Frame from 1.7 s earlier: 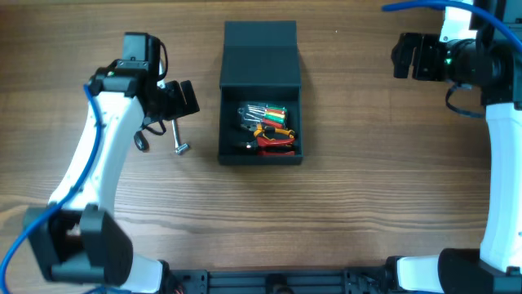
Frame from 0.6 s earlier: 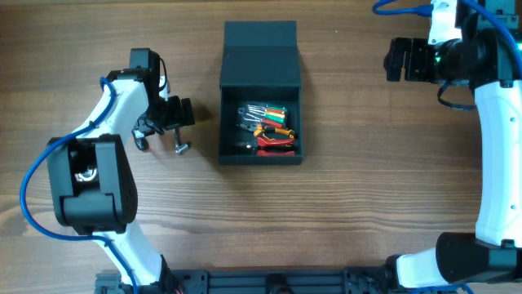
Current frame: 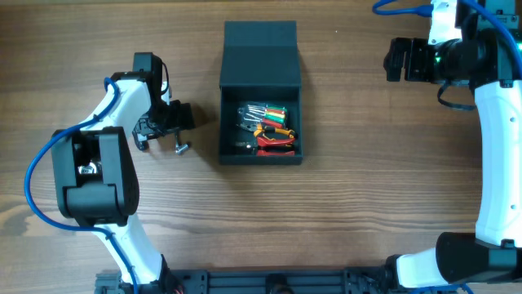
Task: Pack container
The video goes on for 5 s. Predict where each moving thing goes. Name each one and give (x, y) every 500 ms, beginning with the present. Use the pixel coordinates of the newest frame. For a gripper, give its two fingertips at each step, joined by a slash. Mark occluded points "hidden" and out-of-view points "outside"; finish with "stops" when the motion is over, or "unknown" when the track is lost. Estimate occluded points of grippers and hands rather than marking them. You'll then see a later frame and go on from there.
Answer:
silver L-shaped socket wrench: (178, 135) (178, 135) (177, 135) (176, 136) (182, 125) (194, 108) (251, 139) (249, 145) stops
robot's left gripper: (159, 137)/(190, 129) (163, 142)/(186, 136) (164, 142)/(179, 137) (171, 140)/(172, 140) (175, 132)/(176, 132) (243, 114)/(244, 114) (264, 128)/(265, 128) (253, 127)/(256, 139) (240, 109)/(254, 133) (95, 108)/(145, 96) (96, 146)/(129, 119)

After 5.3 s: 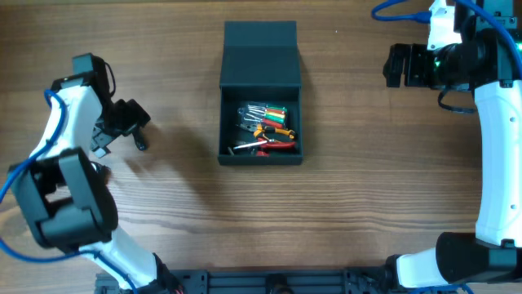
black and red screwdriver: (136, 131) (136, 131) (136, 131) (136, 131) (139, 129) (142, 126) (143, 126) (143, 126) (152, 116) (166, 101) hidden
robot's left gripper: (111, 151)/(143, 127) (121, 145)/(153, 126) (123, 144)/(155, 125) (132, 143)/(165, 126) (135, 143)/(164, 127) (146, 138)/(156, 133) (148, 138)/(155, 134) (149, 137)/(154, 134) (154, 141)/(160, 139) (201, 96)/(207, 98) (250, 111)/(251, 117)

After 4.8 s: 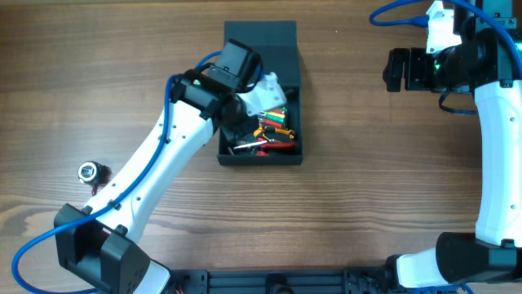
robot's left gripper: (245, 113)/(247, 119) (250, 117)/(251, 122) (239, 114)/(243, 128) (235, 108)/(244, 131) (120, 89)/(171, 93) (39, 173)/(71, 134) (77, 195)/(102, 160) (84, 192)/(108, 160) (86, 189)/(109, 158) (87, 188)/(110, 157) (91, 185)/(109, 160)

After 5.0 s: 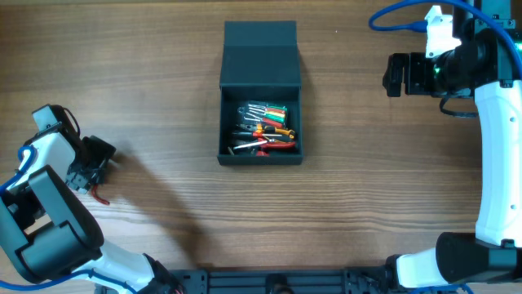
tape measure with red strap: (93, 174) (94, 172) (94, 172) (98, 170) (139, 101) (221, 99) (234, 112) (239, 119) stops
robot's left gripper: (91, 185)/(109, 160) (94, 182)/(107, 163) (95, 180)/(107, 164) (100, 177)/(111, 161) (127, 95)/(147, 88) (227, 75)/(241, 93) (238, 99)/(248, 115) (236, 111)/(246, 126) (235, 109)/(250, 132) (233, 106)/(252, 135) (178, 40)/(221, 60)
robot's right gripper: (385, 82)/(432, 83) (385, 83)/(432, 84) (385, 83)/(432, 84) (385, 83)/(432, 84) (385, 83)/(432, 84) (385, 83)/(432, 84) (385, 83)/(432, 84) (385, 83)/(432, 84) (385, 85)/(432, 86) (385, 84)/(432, 85) (390, 63)/(409, 63)

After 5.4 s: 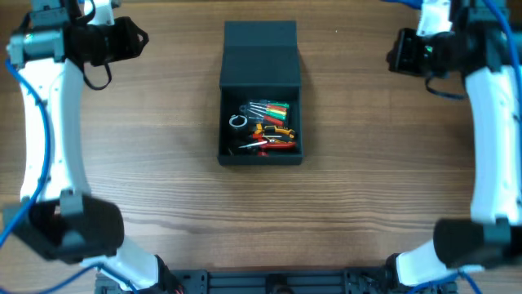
robot's left gripper: (145, 40)/(150, 39) (193, 62)/(194, 61) (212, 69)/(213, 69) (216, 66)/(217, 66) (217, 67)/(218, 67) (224, 67)/(225, 67) (224, 67)/(225, 66) (225, 66)/(226, 66) (228, 66)/(228, 65) (226, 58)/(226, 58) (226, 53)/(226, 53)
robot's right gripper: (384, 58)/(385, 58) (348, 71)/(348, 71) (337, 77)/(337, 77) (325, 70)/(325, 71) (307, 80)/(308, 80) (305, 79)/(305, 79) (301, 78)/(301, 78) (299, 75)/(299, 75) (300, 74)/(300, 75) (302, 66)/(302, 66) (309, 69)/(309, 69)

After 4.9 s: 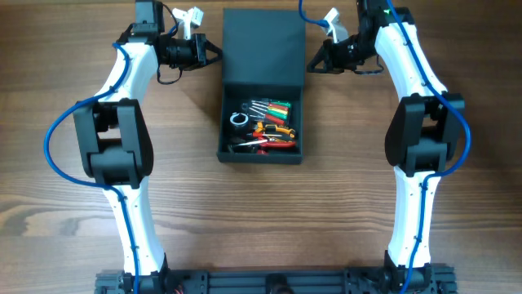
robot's left gripper: (226, 53)/(226, 53) (226, 53)/(226, 53) (225, 50)/(225, 50) (231, 48)/(231, 48) (213, 56)/(213, 56) (214, 63)/(214, 63) (221, 62)/(221, 62) (230, 65)/(230, 65) (231, 63)/(231, 63) (231, 61)/(231, 61) (230, 56)/(230, 56)
robot's right gripper: (309, 69)/(309, 69) (307, 69)/(307, 69) (306, 67)/(306, 67) (299, 70)/(299, 70) (323, 64)/(324, 64) (321, 59)/(321, 59) (311, 68)/(311, 68) (298, 62)/(298, 62) (298, 61)/(298, 61) (297, 62)/(298, 62) (290, 58)/(290, 58)

